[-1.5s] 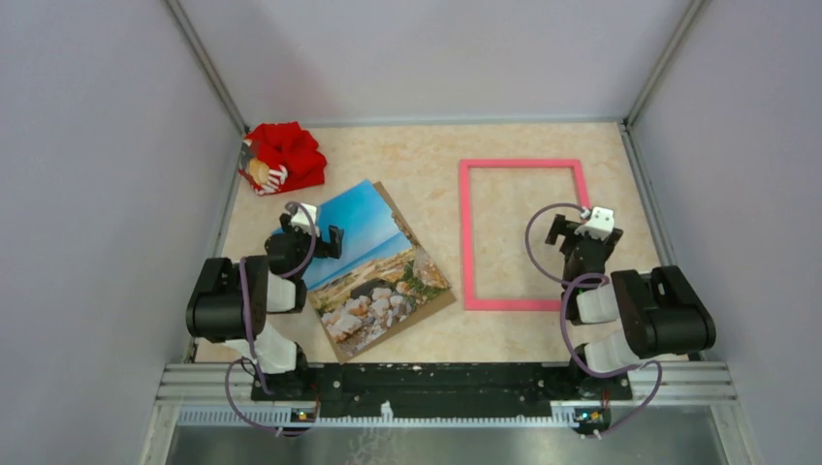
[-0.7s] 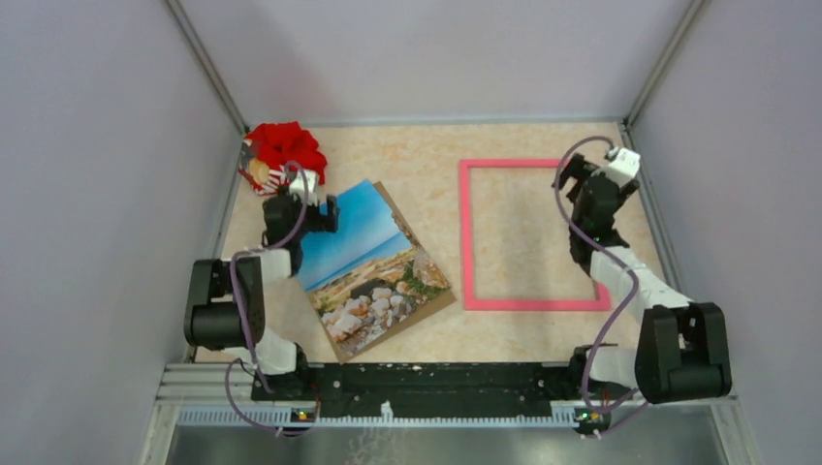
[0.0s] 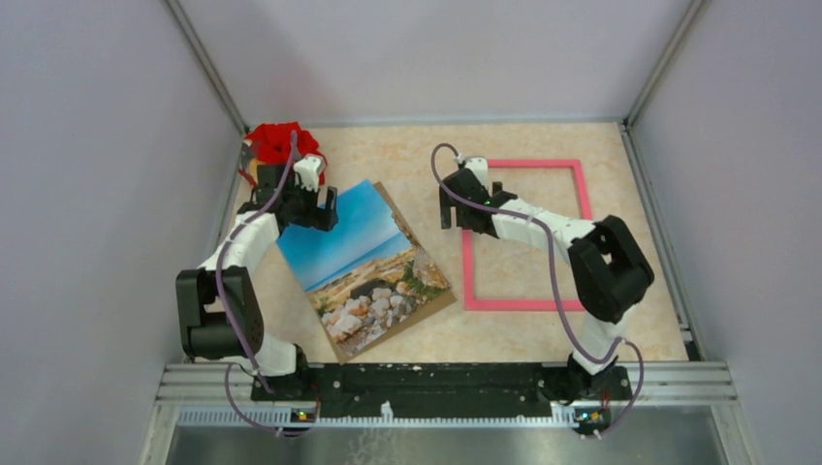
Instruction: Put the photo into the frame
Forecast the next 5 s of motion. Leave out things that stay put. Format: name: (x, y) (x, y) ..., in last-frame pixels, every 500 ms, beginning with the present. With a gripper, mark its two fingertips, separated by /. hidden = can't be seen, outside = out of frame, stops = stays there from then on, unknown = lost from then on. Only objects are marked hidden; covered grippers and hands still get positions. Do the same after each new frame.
pink picture frame: (529, 234) (525, 233) (520, 233) (481, 202) (450, 211) (437, 221) (438, 220) (446, 213) (458, 207) (468, 208) (476, 210)
robot's left gripper: (308, 211)/(337, 219) (307, 212)/(337, 221) (306, 214)/(335, 224) (321, 204)/(344, 231) (360, 183)/(370, 215) (384, 180)/(393, 199) (403, 166)/(407, 179) (418, 161)/(418, 167) (440, 151)/(439, 156) (456, 156)/(454, 161) (456, 152)/(453, 163)
robot's right gripper: (454, 217)/(490, 215) (452, 229)/(479, 225) (458, 227)/(465, 227) (428, 186)/(434, 186) (413, 188)/(418, 189) (408, 193)/(412, 196) (412, 190)/(415, 194) (419, 186)/(422, 190) (456, 169)/(488, 171) (458, 200)/(493, 188) (468, 196)/(477, 192)

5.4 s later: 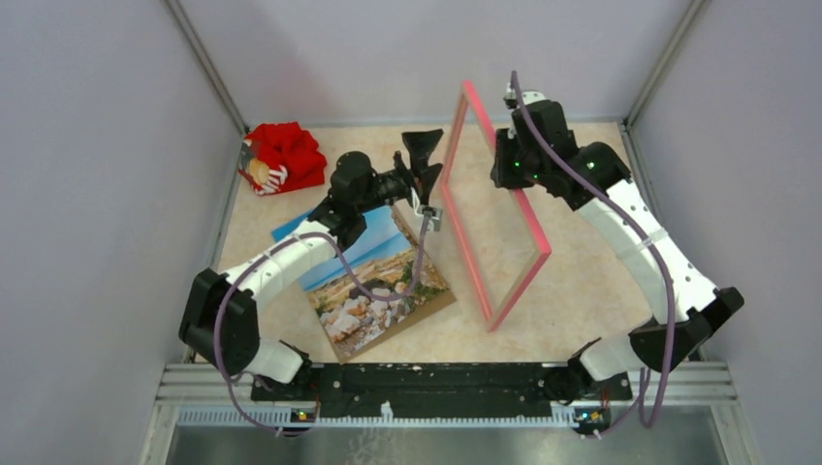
pink picture frame: (489, 208) (506, 204) (478, 208) (467, 238) (464, 245) (464, 243) (464, 243) (464, 243) (495, 238) (502, 238) (503, 238)
beach photo: (360, 266) (360, 266) (337, 260) (321, 255) stops
brown backing board: (363, 270) (363, 270) (341, 265) (324, 259) stops
robot's left gripper: (443, 133)/(443, 164) (400, 137)/(410, 176) (390, 166)/(402, 203) (378, 163)/(392, 198) (367, 169)/(382, 202) (354, 185)/(371, 215) (308, 194)/(332, 218) (252, 221)/(281, 240) (223, 234)/(253, 254) (219, 242)/(250, 257) (213, 239)/(245, 250)
robot's right gripper: (495, 173)/(503, 173) (529, 169)/(536, 170) (517, 178)/(524, 179) (523, 242)/(531, 242) (527, 255)/(534, 255) (518, 243)/(546, 243) (427, 211)/(459, 207) (391, 249)/(417, 240) (428, 247)/(443, 244) (416, 231)/(445, 228) (376, 224)/(405, 221)

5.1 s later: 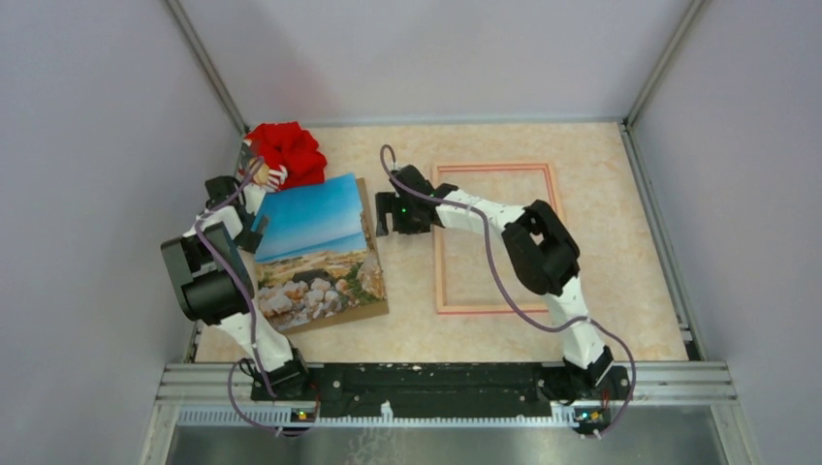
beach photo: (317, 254) (320, 253) (320, 253) (319, 253) (316, 248) (312, 242) (309, 240) (309, 240) (320, 246) (333, 252) (338, 253)
brown backing board: (320, 258) (320, 258) (320, 258) (320, 258) (320, 258) (320, 258) (320, 258) (321, 258) (327, 258) (339, 259) (339, 259)
clear plastic sheet: hidden hidden hidden hidden hidden (313, 245) (312, 244) (315, 242) (345, 237) (383, 219) (408, 204)
robot's left gripper: (214, 239)/(246, 250) (228, 232)/(258, 243) (228, 232)/(258, 244) (229, 232)/(258, 244) (230, 232)/(258, 244) (231, 232)/(259, 244) (231, 232)/(259, 244) (232, 232)/(259, 244) (238, 231)/(264, 243) (258, 209)/(287, 224) (316, 189)/(341, 206)
robot's right gripper: (379, 234)/(407, 232) (367, 224)/(394, 226) (363, 218)/(386, 228) (362, 217)/(379, 231) (358, 208)/(369, 222) (344, 200)/(352, 213) (351, 203)/(353, 207) (354, 204)/(354, 204) (394, 187)/(395, 188) (437, 144)/(437, 144) (462, 115)/(462, 115)

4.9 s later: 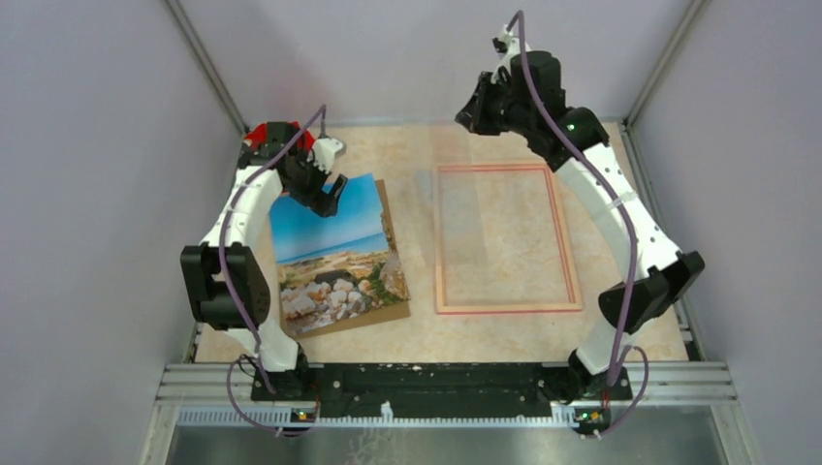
clear plastic sheet: (406, 206) (424, 193) (427, 188) (426, 185) (424, 183) (425, 188) (427, 195) (426, 195) (431, 195) (461, 196) (500, 210)
robot's left gripper: (311, 195)/(337, 212) (346, 163)/(369, 180) (369, 185)/(368, 189) (370, 187)/(366, 190) (367, 185)/(367, 185) (366, 180)/(366, 180) (369, 176)/(369, 176) (369, 170)/(369, 170) (368, 169)/(368, 169) (371, 170)/(388, 169) (431, 215)/(452, 225)
robot's right gripper: (459, 116)/(459, 116) (482, 108)/(483, 108) (487, 109)/(487, 109) (482, 110)/(482, 110) (485, 122)/(485, 122) (479, 165)/(483, 171) (475, 180)/(478, 188) (465, 190)/(466, 196) (464, 202)/(464, 203) (515, 156)/(516, 156) (573, 171)/(574, 172)

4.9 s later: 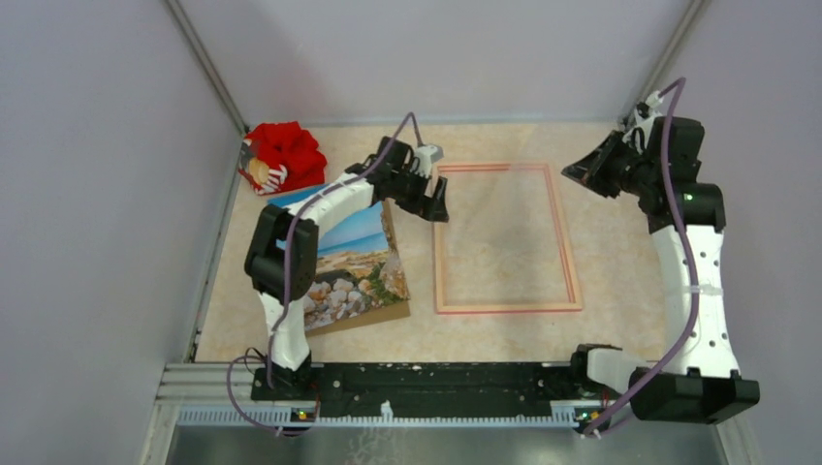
pink picture frame: (503, 238) (490, 245) (476, 252) (464, 255) (457, 252) (458, 246) (461, 239) (461, 239) (453, 241) stops
beach photo: (338, 253) (329, 254) (321, 254) (315, 255) stops
brown backing board: (339, 259) (330, 260) (321, 260) (315, 261) stops
clear plastic sheet: (501, 209) (496, 215) (491, 220) (485, 224) (474, 224) (463, 223) (461, 222) (450, 222) (450, 236) stops
robot's left gripper: (425, 209)/(447, 219) (434, 216)/(453, 227) (430, 224)/(436, 227) (399, 227)/(405, 229) (396, 228)/(401, 228) (394, 231)/(399, 230) (386, 221)/(407, 218) (317, 172)/(348, 171) (321, 204)/(350, 205) (369, 235)/(379, 237) (384, 239)/(385, 239)
robot's right gripper: (566, 170)/(566, 171) (575, 182)/(575, 182) (559, 185)/(559, 185) (546, 186)/(547, 186) (534, 185)/(534, 185) (518, 187)/(519, 187) (512, 184)/(512, 184) (486, 177)/(486, 178) (481, 222)/(481, 222) (483, 233)/(483, 233) (484, 234)/(484, 234)

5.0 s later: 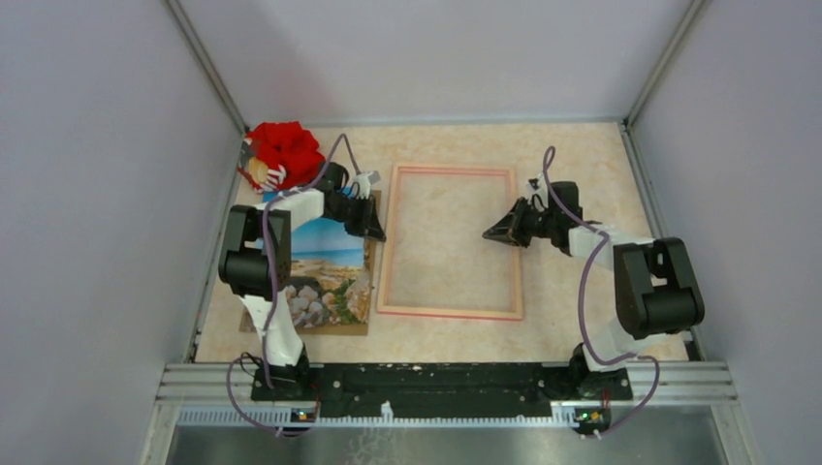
robot's right gripper: (484, 234)/(484, 235) (483, 231)/(483, 231) (480, 225)/(481, 225) (474, 219)/(475, 220) (473, 215)/(474, 216) (468, 217)/(481, 229) (475, 222)/(501, 234) (483, 227)/(512, 238) (486, 224)/(517, 235) (490, 221)/(522, 231) (499, 211)/(528, 224)

